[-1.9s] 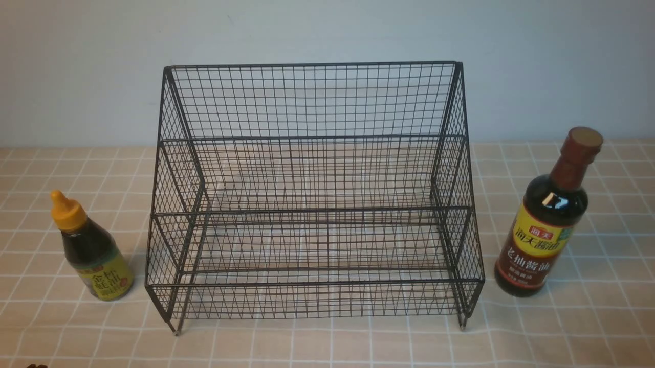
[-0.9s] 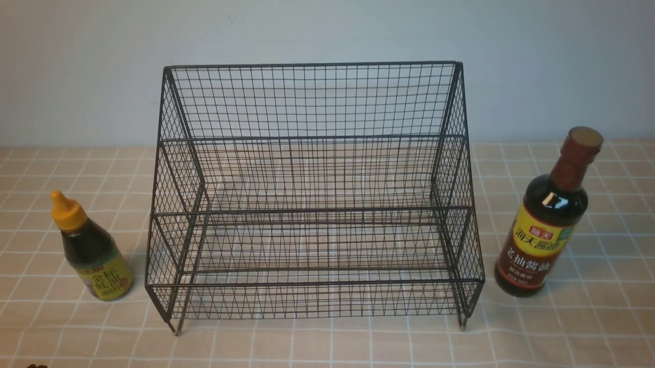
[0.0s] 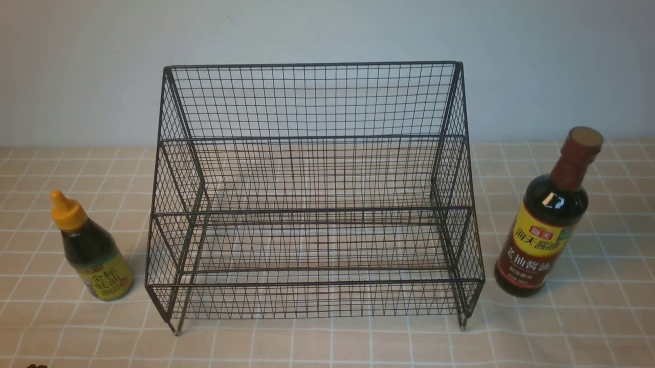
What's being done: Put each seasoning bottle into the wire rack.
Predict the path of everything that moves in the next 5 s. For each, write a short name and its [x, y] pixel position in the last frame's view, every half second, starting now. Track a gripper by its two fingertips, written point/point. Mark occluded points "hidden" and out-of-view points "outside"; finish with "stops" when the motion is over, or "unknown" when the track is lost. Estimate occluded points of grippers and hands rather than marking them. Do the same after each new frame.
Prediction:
tall dark soy sauce bottle: [545, 218] [546, 218] [547, 218] [577, 146] [552, 79] [428, 99] [397, 161] [383, 176] [370, 176] [357, 176] [351, 177]
robot's right gripper: outside [586, 98]/[633, 89] [541, 156]/[568, 149] [597, 50]/[625, 40] outside outside [375, 102]/[389, 91] [363, 116]/[384, 107] [359, 111]/[381, 101] [332, 118]/[355, 104] [341, 72]/[368, 56]

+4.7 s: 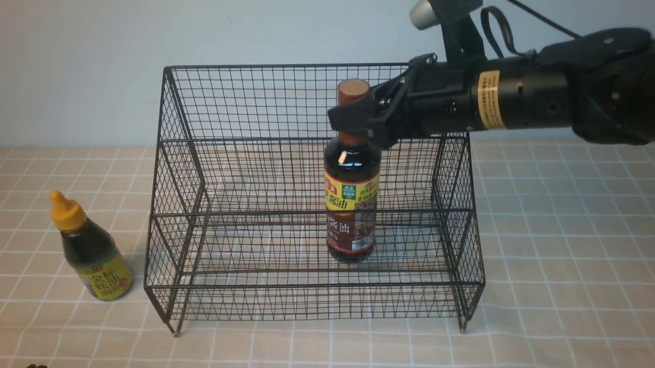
robot's right gripper: [333, 114]/[357, 100] [354, 27]/[383, 9] outside outside outside outside outside stops

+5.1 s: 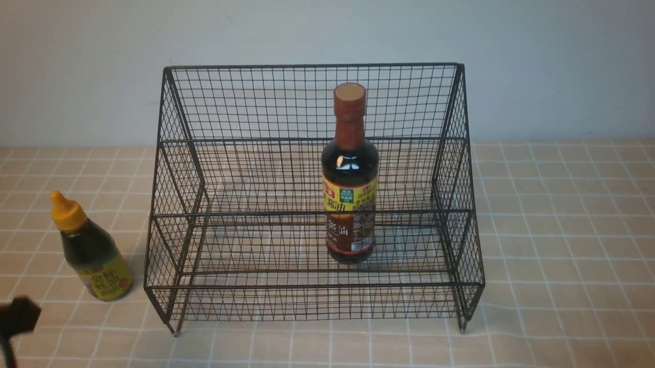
small sauce bottle with yellow cap: [92, 251] [92, 251] [83, 254] [59, 260] [59, 260] [59, 260] [59, 260] [60, 232] [73, 158] [148, 196] [180, 226]
robot's left gripper: outside outside/[44, 178] [31, 199]/[49, 196] outside outside outside/[13, 154] [7, 212]/[52, 201] [12, 192]/[44, 187] outside [88, 130]/[118, 136] [135, 132]/[161, 140]

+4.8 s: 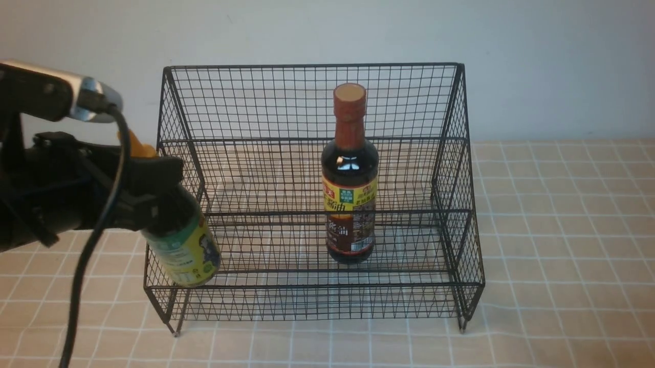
small sauce bottle with yellow cap: [173, 220] [190, 235] [206, 250] [211, 254] stops
robot's left gripper: [120, 138]/[148, 146] [161, 142]/[185, 154] [194, 180]/[213, 193] [182, 165]/[210, 179] [121, 155]/[123, 155] outside outside outside outside outside outside

